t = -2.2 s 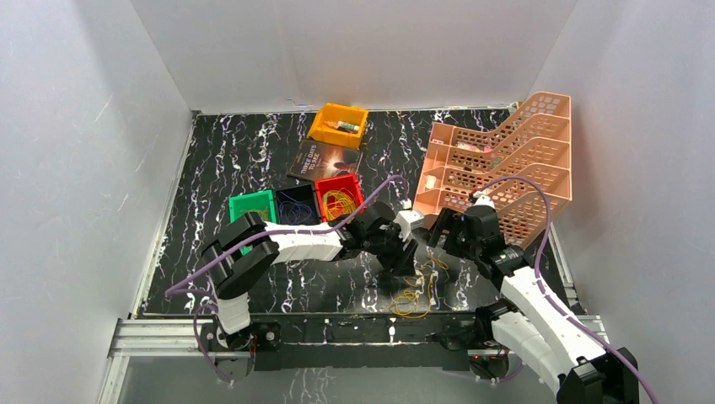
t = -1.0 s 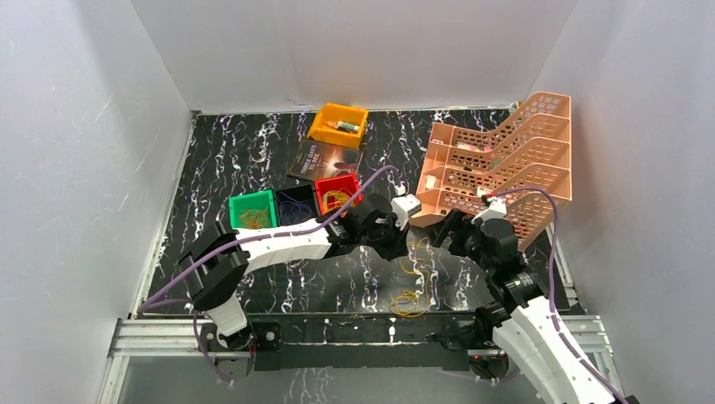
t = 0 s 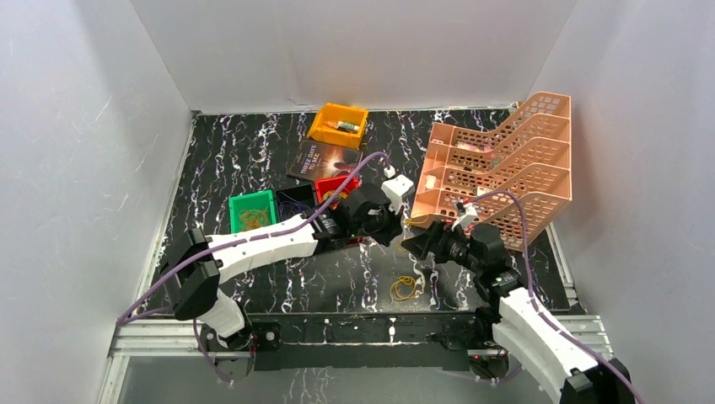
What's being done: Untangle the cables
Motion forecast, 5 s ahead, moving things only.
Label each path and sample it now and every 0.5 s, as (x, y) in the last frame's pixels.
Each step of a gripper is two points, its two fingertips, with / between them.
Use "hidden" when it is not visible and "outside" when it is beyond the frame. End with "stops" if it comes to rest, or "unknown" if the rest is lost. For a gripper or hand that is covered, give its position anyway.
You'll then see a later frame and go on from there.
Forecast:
thin yellow cable: (406, 273) (403, 265) (402, 231) (401, 191) (400, 168) (400, 164) (400, 160) (396, 145) (386, 137) (386, 143) (390, 157)
robot's left gripper: (403, 230)/(403, 230) (409, 211)/(409, 211) (413, 178)/(413, 178) (406, 133)/(406, 133) (396, 103)/(396, 103) (396, 96)/(396, 96) (396, 95)/(396, 95) (395, 82)/(395, 82) (384, 53)/(384, 53) (368, 14)/(368, 14) (366, 46)/(366, 46)
robot's right gripper: (403, 241)/(421, 242) (401, 246)/(417, 247) (404, 247)/(413, 249) (405, 250)/(413, 251) (406, 253)/(414, 255) (403, 243)/(418, 244) (395, 215)/(411, 203) (377, 206)/(383, 201) (372, 250)/(378, 246) (383, 265)/(389, 261) (390, 258)/(391, 258)

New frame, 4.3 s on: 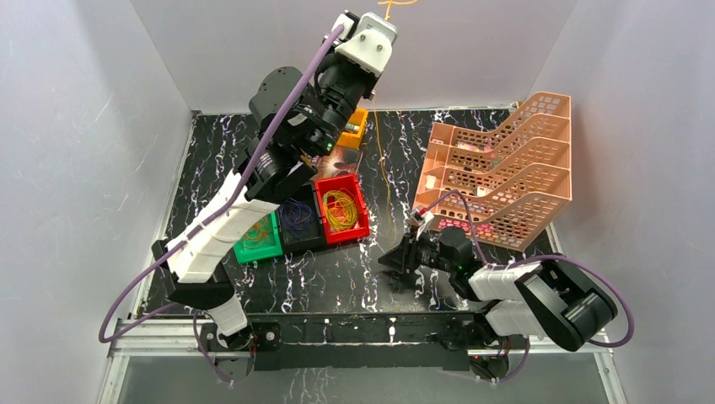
thin yellow cable: (384, 137) (388, 152) (392, 167) (395, 183) (393, 206) (391, 230) (390, 253) (391, 260) stops
robot's left gripper: (374, 28)/(374, 28) (365, 11)/(365, 11) (357, 94)/(357, 94) (378, 188)/(378, 188) (379, 230)/(379, 230) (383, 239)/(383, 239) (378, 253)/(379, 253) (375, 258)/(383, 258) (377, 261)/(386, 261) stops
robot's right gripper: (379, 258)/(384, 254) (387, 267)/(391, 265) (396, 233)/(396, 233) (396, 230)/(396, 230) (393, 242)/(394, 242) (395, 255)/(395, 255) (398, 276)/(398, 276) (394, 275)/(395, 275) stops

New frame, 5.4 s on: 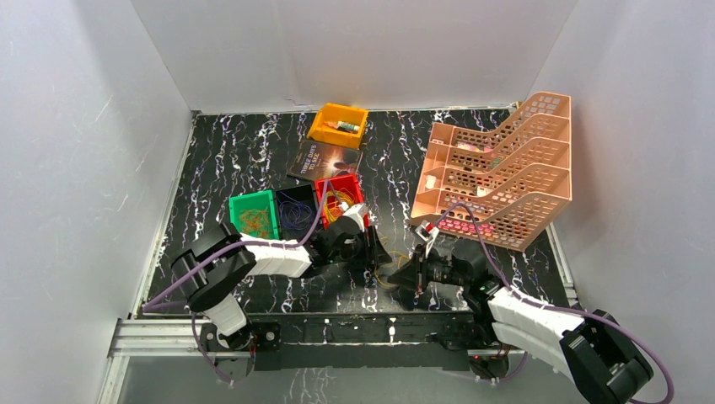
thin yellow cable: (391, 263) (392, 262) (392, 262) (394, 260) (391, 250) (389, 252) (390, 228) (365, 201) (346, 190) (342, 192) (341, 198)
robot's left gripper: (381, 260)/(390, 259) (389, 260)/(393, 260) (387, 263)/(395, 262) (395, 264)/(396, 264) (386, 246)/(386, 246) (380, 239)/(380, 239) (381, 208)/(381, 208) (352, 175)/(352, 175) (335, 152)/(335, 152) (330, 148)/(330, 148) (331, 164)/(331, 164)
robot's right gripper: (388, 278)/(388, 277) (387, 279)/(387, 279) (387, 277)/(388, 276) (389, 275)/(389, 275) (394, 265)/(407, 258) (404, 251)/(424, 247) stops

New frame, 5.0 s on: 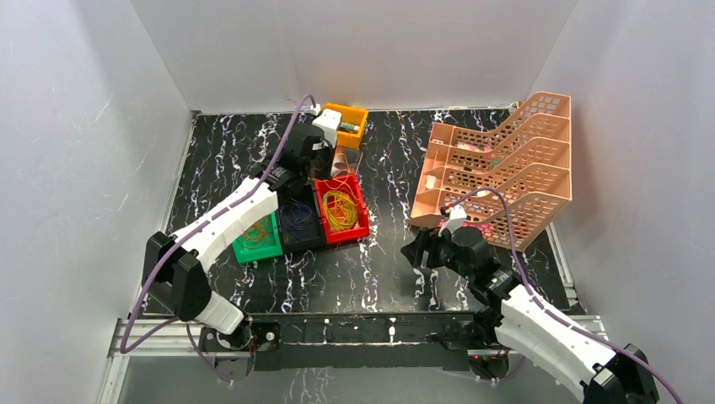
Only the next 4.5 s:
robot's left gripper: (330, 161)/(330, 161) (333, 185)/(333, 185) (338, 201)/(338, 201) (340, 208)/(340, 208) (341, 203)/(341, 203) (337, 198)/(342, 200) (331, 189)/(343, 193) (323, 180)/(336, 185) (286, 173)/(307, 175) (239, 191)/(275, 186)
robot's right gripper: (402, 248)/(422, 244) (401, 248)/(421, 244) (400, 251)/(420, 248) (400, 251)/(420, 248) (400, 251)/(420, 247) (400, 251)/(420, 247) (400, 251)/(420, 248) (400, 248)/(421, 245) (410, 216)/(440, 210) (427, 200)/(460, 196)

